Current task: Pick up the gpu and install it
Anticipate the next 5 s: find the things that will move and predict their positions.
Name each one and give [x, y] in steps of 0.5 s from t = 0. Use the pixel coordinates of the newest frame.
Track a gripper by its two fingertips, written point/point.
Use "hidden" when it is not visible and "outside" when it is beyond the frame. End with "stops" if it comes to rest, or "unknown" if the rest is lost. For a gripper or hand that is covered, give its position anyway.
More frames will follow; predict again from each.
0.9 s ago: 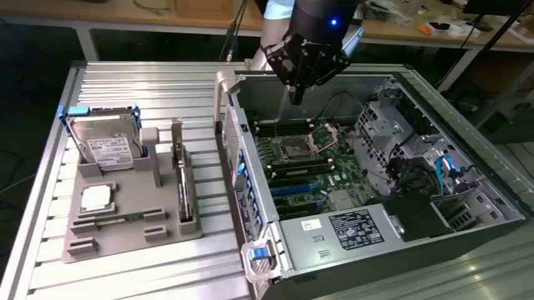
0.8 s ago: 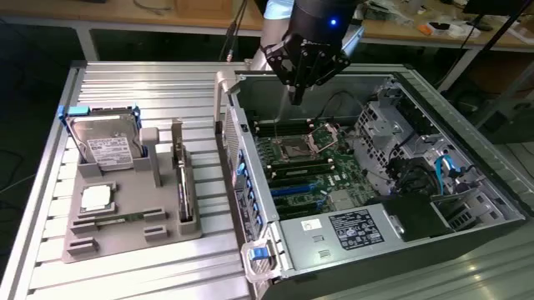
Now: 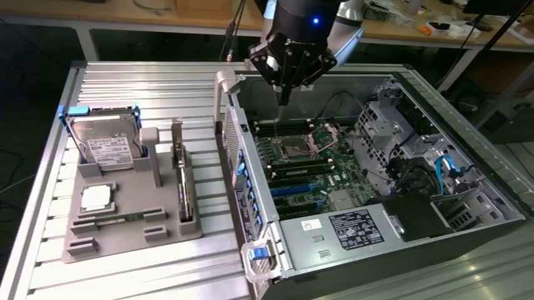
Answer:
gripper: [282, 101]/[281, 101] [276, 101]/[276, 101] [268, 101]/[267, 101] [255, 102]/[255, 102] [245, 102]/[244, 102] [236, 102]/[235, 102] [225, 103]/[224, 103] [213, 103]/[213, 103] [200, 104]/[199, 104] [185, 105]/[185, 105] [173, 105]/[173, 105]

